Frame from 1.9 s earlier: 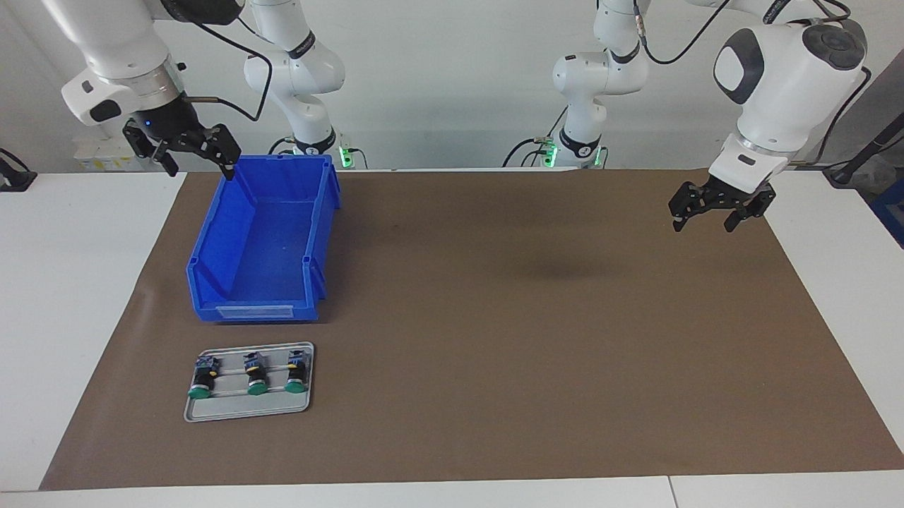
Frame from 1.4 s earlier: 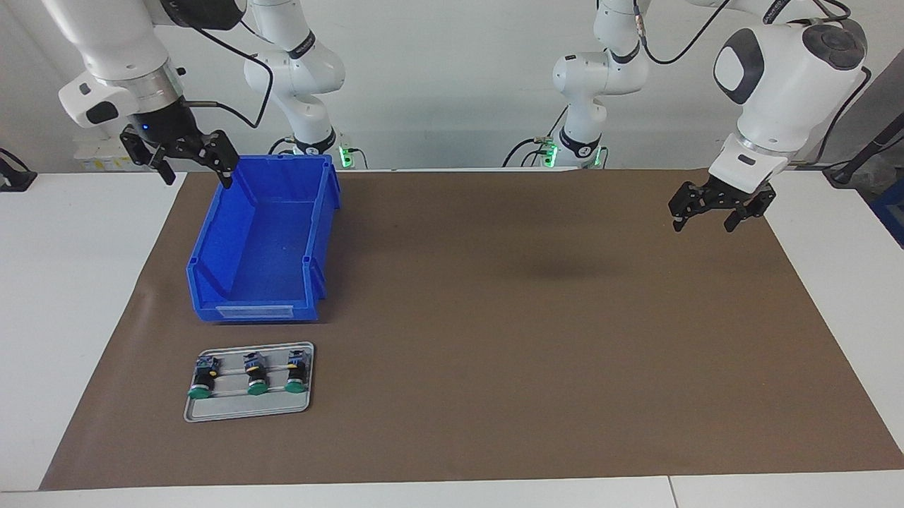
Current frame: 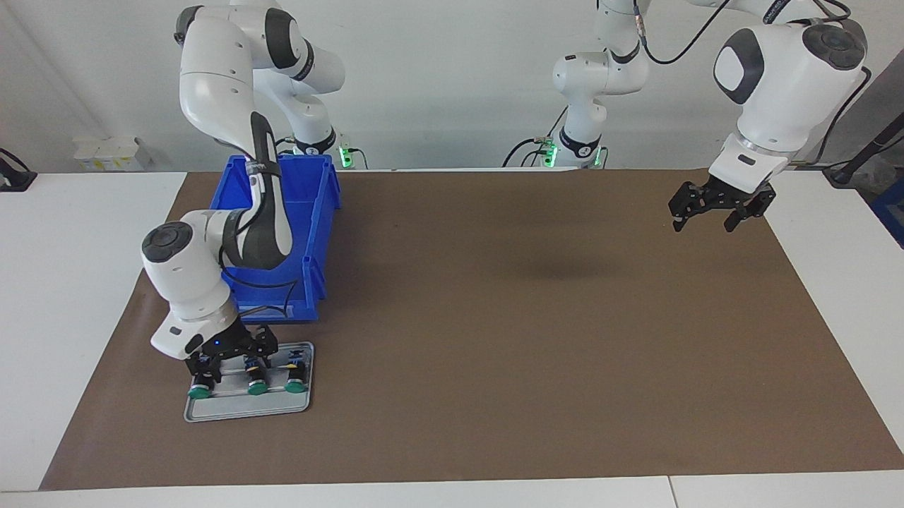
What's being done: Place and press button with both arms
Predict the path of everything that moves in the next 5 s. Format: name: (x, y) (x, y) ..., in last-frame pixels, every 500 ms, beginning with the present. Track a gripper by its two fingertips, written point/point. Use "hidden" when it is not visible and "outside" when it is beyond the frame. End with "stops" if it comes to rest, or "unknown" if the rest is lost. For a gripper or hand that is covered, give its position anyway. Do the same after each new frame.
green push button: (256, 374) (256, 374) (249, 367) (249, 350) (316, 307) (415, 274) (481, 266) (512, 274) (521, 273) stops
robot's right gripper: (220, 379)/(266, 367) (227, 384)/(267, 371) (244, 377)/(260, 373) (246, 348)/(263, 349) (311, 300)/(322, 310) (426, 267)/(431, 279) (488, 268)/(489, 279) (516, 273)/(517, 283) (522, 271)/(524, 281) (517, 256)/(530, 281) (431, 256)/(459, 281)

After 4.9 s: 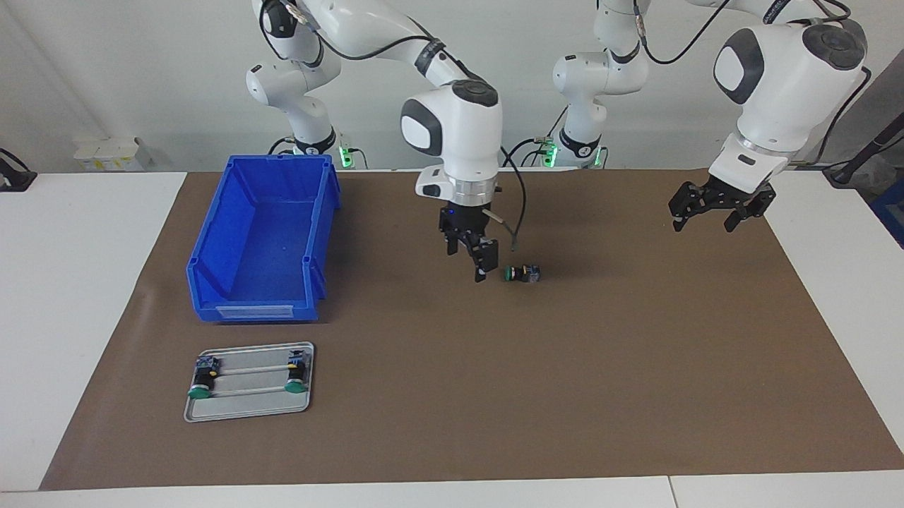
robot's left gripper: (681, 227)/(729, 227) (678, 226)/(726, 226) (662, 223)/(711, 225) (629, 220)/(678, 226) (610, 212)/(657, 228) (609, 203)/(645, 231) (610, 200)/(631, 231) (595, 198)/(612, 232) (571, 215)/(581, 243) (547, 232)/(557, 258) (538, 241)/(548, 266)
robot's right gripper: (453, 256)/(479, 280) (309, 266)/(350, 284) (213, 234)/(262, 245) (193, 180)/(244, 188) stops

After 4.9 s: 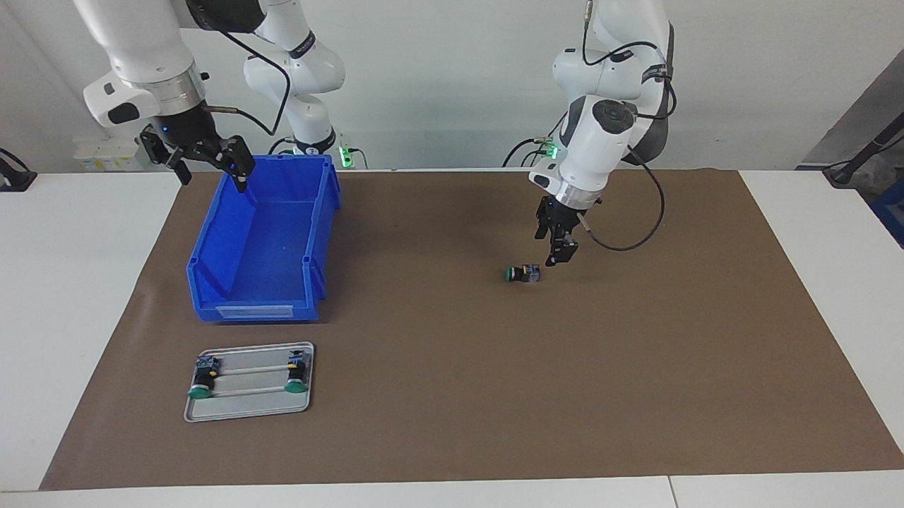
robot's left gripper: (539, 239)/(550, 264) (526, 246)/(537, 270) (520, 250)/(530, 274) (516, 249)/(528, 279) (514, 250)/(526, 279) (506, 256)/(518, 284) (501, 259)/(513, 286) (503, 263)/(512, 287) (506, 272)/(511, 285) (506, 271)/(511, 284) (517, 279)/(523, 291)

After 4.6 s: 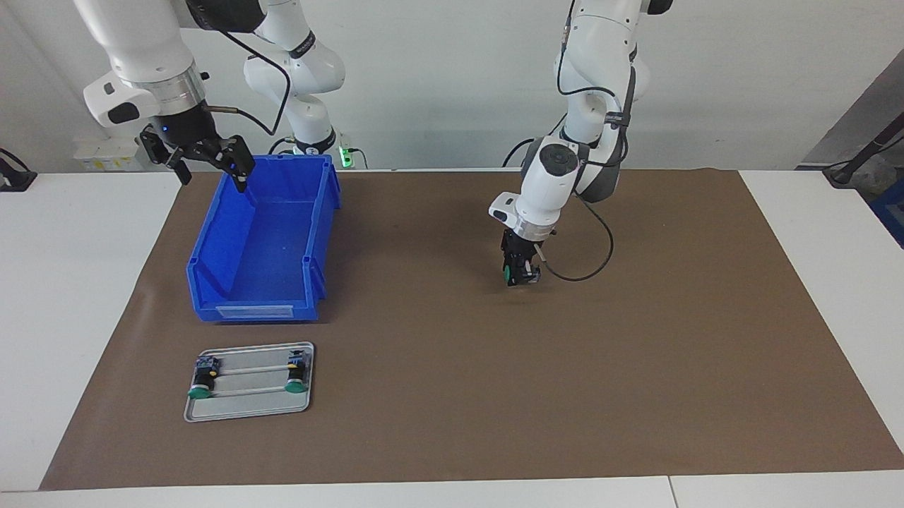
green push button: (523, 274) (531, 277) (540, 281) (552, 282) (562, 282) (572, 279) (567, 271) (554, 267) (537, 267) (527, 269) (522, 270)
robot's left gripper: (506, 272)/(511, 284) (518, 279)/(524, 292) (522, 279)/(529, 293) (533, 279)/(541, 293) (545, 276)/(553, 291) (558, 273)/(566, 288) (555, 264)/(563, 279) (544, 258)/(551, 273) (526, 261)/(535, 275) (515, 262)/(523, 276) (510, 259)/(518, 273)

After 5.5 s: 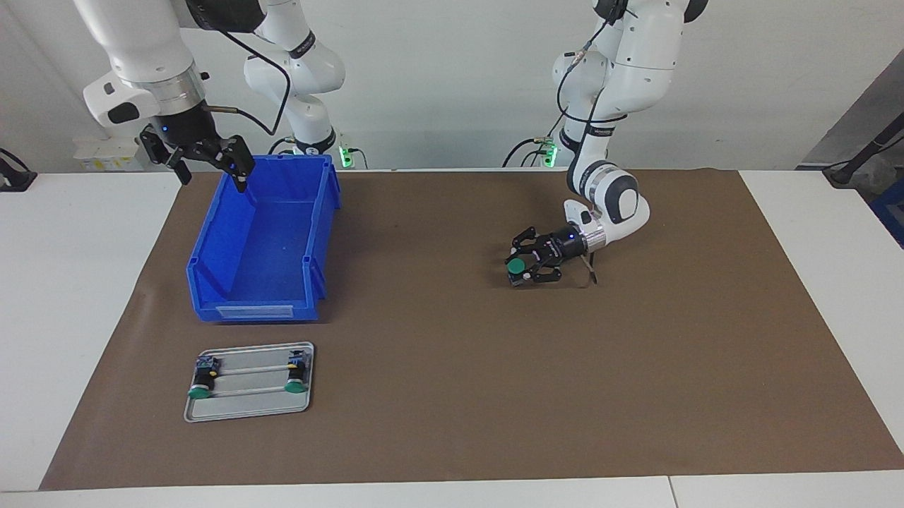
robot's left gripper: (506, 265)/(514, 279) (503, 268)/(511, 282) (502, 267)/(510, 281) (500, 265)/(510, 282) (500, 262)/(513, 285) (501, 259)/(518, 288) (503, 259)/(521, 290) (510, 260)/(530, 294) (525, 273)/(548, 311) (539, 274)/(564, 314) (542, 262)/(568, 300)

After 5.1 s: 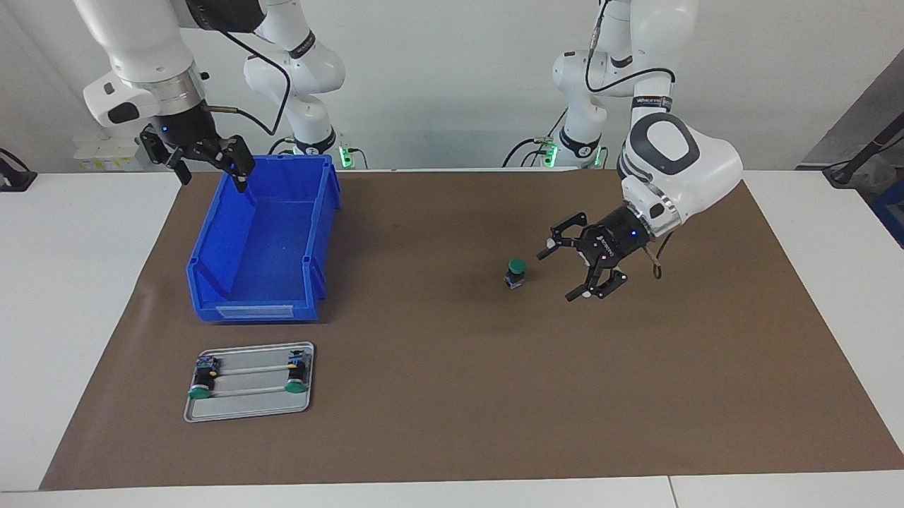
robot's left gripper: (542, 261)/(568, 298) (547, 255)/(578, 287) (540, 242)/(578, 267) (538, 232)/(576, 253) (529, 237)/(567, 246) (521, 247)/(539, 250) (525, 259)/(525, 259) (522, 263)/(523, 263) (521, 268)/(522, 269) stops

